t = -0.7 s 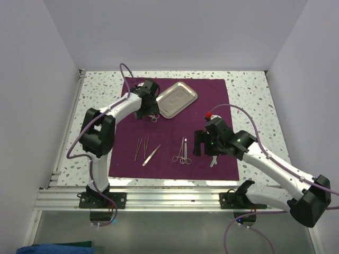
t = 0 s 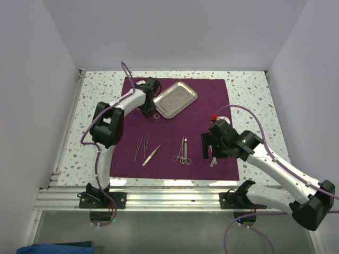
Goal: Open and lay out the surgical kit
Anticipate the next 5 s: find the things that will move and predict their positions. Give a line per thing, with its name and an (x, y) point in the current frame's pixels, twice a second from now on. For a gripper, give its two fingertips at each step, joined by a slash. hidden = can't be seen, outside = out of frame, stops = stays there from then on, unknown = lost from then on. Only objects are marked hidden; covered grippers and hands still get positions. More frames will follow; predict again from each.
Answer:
steel surgical scissors: (150, 112) (150, 112) (150, 112) (150, 112) (150, 112) (150, 112) (150, 109) (147, 109) (149, 104) (165, 128) (176, 144)
robot's left gripper: (144, 114)/(149, 112) (146, 111)/(146, 111) (149, 96)/(149, 96) (146, 96)/(150, 95) (146, 104)/(150, 103) (143, 108)/(150, 106) (145, 103)/(147, 103) (146, 103)/(146, 102) (149, 95)/(149, 95) (164, 114)/(164, 114) (184, 136)/(184, 136)
robot's right gripper: (204, 155)/(223, 153) (205, 154)/(224, 152) (204, 154)/(223, 150) (203, 153)/(221, 150) (204, 153)/(223, 150) (204, 153)/(222, 150) (202, 150)/(221, 147) (201, 149)/(219, 146) (201, 147)/(219, 145) (203, 147)/(222, 145) (208, 147)/(226, 146)

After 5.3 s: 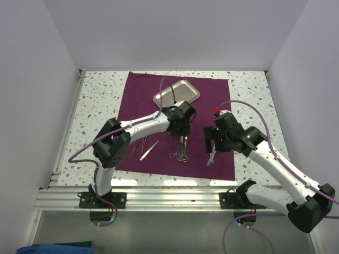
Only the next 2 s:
robot's left gripper: (177, 135)/(187, 135) (178, 116)/(186, 115) (169, 112)/(176, 112) (154, 100)/(161, 99) (143, 93)/(154, 94)
robot's right gripper: (207, 148)/(226, 146) (210, 149)/(229, 148) (211, 150)/(231, 150) (205, 144)/(224, 144) (207, 124)/(227, 124)

